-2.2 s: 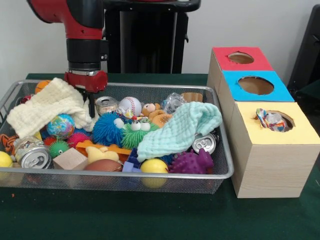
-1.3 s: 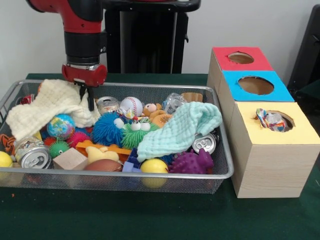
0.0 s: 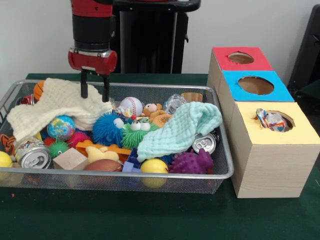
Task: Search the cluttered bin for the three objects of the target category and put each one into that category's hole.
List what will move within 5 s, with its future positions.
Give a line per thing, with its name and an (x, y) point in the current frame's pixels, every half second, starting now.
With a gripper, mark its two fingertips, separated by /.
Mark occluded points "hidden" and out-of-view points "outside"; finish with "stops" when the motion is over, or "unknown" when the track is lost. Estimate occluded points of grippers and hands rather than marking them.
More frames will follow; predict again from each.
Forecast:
wooden cube: (70, 164) (70, 164) (70, 164) (70, 164) (70, 164) (70, 164) (69, 163) (66, 160) (60, 156) (57, 153) (52, 150)
brown toy football: (103, 171) (103, 171) (103, 171) (103, 171) (103, 171) (103, 171) (102, 171) (95, 170) (80, 170) (66, 170) (46, 170)
crushed gold can: (33, 154) (33, 154) (33, 154) (33, 154) (33, 154) (33, 154) (33, 154) (32, 154) (29, 153) (28, 151) (18, 143)
gripper: (99, 99)/(83, 96) (89, 91)/(72, 88) (103, 103)/(84, 101) (121, 124)/(102, 124) (120, 134)/(99, 135) (106, 149)/(84, 150) (108, 166)/(88, 167) (98, 162)/(78, 162) (82, 157)/(62, 156) (70, 159)/(50, 157) (55, 164)/(36, 161)

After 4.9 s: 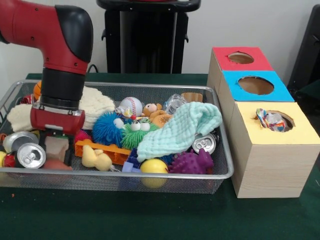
wooden cube: (55, 150) (45, 150) (41, 150) (48, 146) (49, 144) (55, 146) (62, 153) (62, 156) stops
brown toy football: (53, 170) (30, 169) stops
globe ball: (62, 122) (65, 121) (65, 121) (70, 119) (70, 118) (71, 118) (69, 122) stops
crushed gold can: (22, 145) (9, 136) (6, 137) (10, 138) stops
gripper: (61, 163)/(42, 160) (40, 164)/(22, 159) (36, 167)/(20, 162) (50, 161)/(36, 158) (49, 159)/(37, 157) (59, 157)/(46, 155) (76, 157)/(55, 156) (92, 141)/(68, 141) (80, 140)/(60, 141) (122, 136)/(104, 138) (160, 124)/(142, 129)

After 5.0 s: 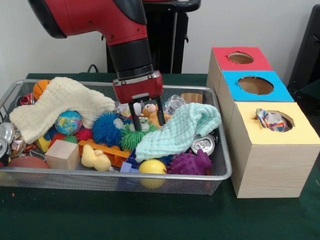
mint green cloth: (179, 131) (180, 131) (180, 132) (179, 132) (179, 132) (178, 134) (183, 140) (188, 143) (169, 143) (144, 142) (131, 141)
wooden cube: (62, 156) (62, 156) (62, 156) (62, 156) (62, 156) (62, 156) (62, 156) (62, 156) (60, 156) (57, 157) (54, 157)
yellow plush toy: (96, 158) (96, 158) (96, 158) (96, 158) (96, 158) (96, 158) (95, 160) (94, 161) (90, 162) (83, 161) (79, 160)
globe ball: (69, 124) (69, 124) (69, 124) (69, 124) (69, 124) (69, 124) (68, 123) (68, 123) (65, 122) (59, 120) (55, 119)
green puffer toy with eyes: (138, 136) (138, 136) (138, 136) (138, 136) (138, 136) (137, 136) (137, 137) (137, 137) (133, 134) (121, 130) (114, 128)
blue puffer toy with eyes: (109, 130) (109, 130) (109, 130) (109, 130) (109, 130) (109, 130) (109, 130) (108, 130) (106, 130) (98, 128) (93, 127)
purple spiky toy: (189, 166) (189, 166) (189, 166) (189, 166) (189, 166) (189, 166) (190, 167) (190, 168) (177, 167) (155, 161) (142, 158)
yellow ball: (152, 174) (152, 174) (152, 174) (152, 174) (152, 174) (152, 174) (151, 174) (149, 175) (141, 175) (127, 174) (119, 174)
long orange toy brick: (105, 152) (105, 152) (105, 152) (105, 152) (105, 152) (104, 152) (103, 152) (102, 152) (95, 151) (85, 149) (79, 147)
blue toy brick: (130, 167) (130, 167) (130, 167) (130, 167) (130, 167) (130, 167) (130, 167) (129, 167) (119, 170) (104, 170) (96, 170)
crushed black can: (204, 143) (204, 143) (204, 143) (204, 143) (204, 143) (204, 144) (204, 149) (205, 152) (201, 156) (190, 168) (183, 175)
gripper: (158, 125)/(141, 129) (175, 121)/(158, 126) (199, 124)/(180, 130) (197, 126)/(177, 132) (184, 129)/(166, 135) (187, 136)/(170, 143) (181, 160)/(164, 166) (182, 171)/(164, 171) (165, 169)/(147, 164) (132, 156)/(115, 148) (122, 155)/(106, 147)

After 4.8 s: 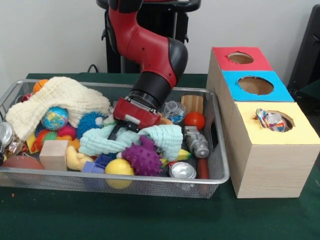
mint green cloth: (131, 142) (129, 141) (125, 139) (114, 134) (113, 140) (113, 145) stops
wooden cube: (54, 157) (52, 157) (50, 156) (46, 156) (49, 156) stops
yellow plush toy: (79, 160) (78, 160) (75, 159) (71, 159) (74, 159) stops
globe ball: (55, 119) (54, 119) (52, 118) (50, 117) (49, 118) (52, 118) (62, 119) (73, 121) (67, 128) stops
green puffer toy with eyes: (114, 128) (112, 128) (110, 128) (104, 127) (112, 128) (118, 129) stops
purple spiky toy: (142, 158) (140, 158) (136, 157) (127, 154) (150, 159) (165, 163) stops
yellow ball: (119, 173) (118, 174) (115, 174) (114, 174) (125, 175) (133, 175) stops
long orange toy brick: (79, 147) (78, 147) (76, 147) (72, 147) (78, 148) (83, 149) stops
blue toy brick: (97, 170) (95, 170) (92, 169) stops
gripper: (122, 155)/(106, 146) (120, 156)/(104, 147) (114, 154)/(98, 144) (104, 149)/(88, 139) (36, 125)/(26, 111) (19, 109)/(9, 95) (36, 109)/(23, 98) (59, 110)/(42, 103) (93, 117)/(74, 112) (124, 128)/(104, 127) (153, 135)/(132, 136)

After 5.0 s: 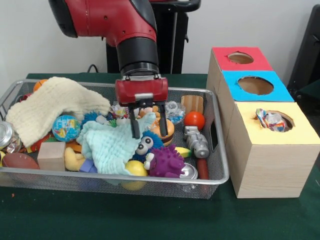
cream cloth: (50, 107) (50, 107) (50, 107) (50, 107) (50, 107) (49, 107) (46, 106) (44, 106) (43, 106) (45, 107) (46, 107)
mint green cloth: (113, 145) (112, 145) (113, 146) (113, 146) (106, 146) (97, 141) (95, 143) (94, 147) (94, 149) (104, 150) (123, 153)
yellow plush toy: (77, 160) (77, 160) (77, 160) (77, 160) (75, 160) (75, 162) (74, 163) hidden hidden hidden (86, 165)
globe ball: (66, 128) (66, 128) (66, 128) (66, 128) (66, 129) (64, 129) (54, 129) (44, 131) (41, 132) (43, 133) (43, 133)
green puffer toy with eyes: (118, 129) (118, 129) (120, 129) (120, 130) (115, 127) (109, 117) (91, 112) (74, 117) (69, 125) (80, 133) (101, 139)
blue puffer toy with eyes: (94, 126) (94, 126) (94, 126) (94, 126) (92, 126) hidden (67, 118) hidden hidden hidden (87, 130)
purple spiky toy: (165, 163) (165, 163) (168, 155) (169, 154) (157, 152) (150, 149) (146, 146) (145, 145) (145, 145) (146, 143) (150, 141)
yellow ball: (133, 175) (133, 175) (134, 175) (134, 175) (132, 175) (134, 175) (136, 175) (137, 174) (138, 174) (145, 174) (159, 173)
long orange toy brick: (83, 149) (83, 149) (83, 149) (83, 149) (81, 149) hidden hidden hidden hidden hidden (90, 157)
blue toy brick: (90, 170) (90, 170) (90, 170) (90, 170) (90, 170) (90, 171) (90, 172) (91, 173) (91, 173) (97, 174) (107, 175)
crushed black can: (185, 175) (185, 175) (185, 176) (187, 176) (179, 174) (173, 156) (173, 150) stops
gripper: (155, 135)/(135, 136) (182, 137)/(163, 141) (181, 160)/(163, 163) (181, 167)/(163, 167) (158, 167)/(141, 162) (125, 148)/(112, 137) (91, 132)/(80, 121) (76, 133)/(63, 121) (71, 140)/(54, 130) (89, 147)/(71, 143) (118, 151)/(98, 150)

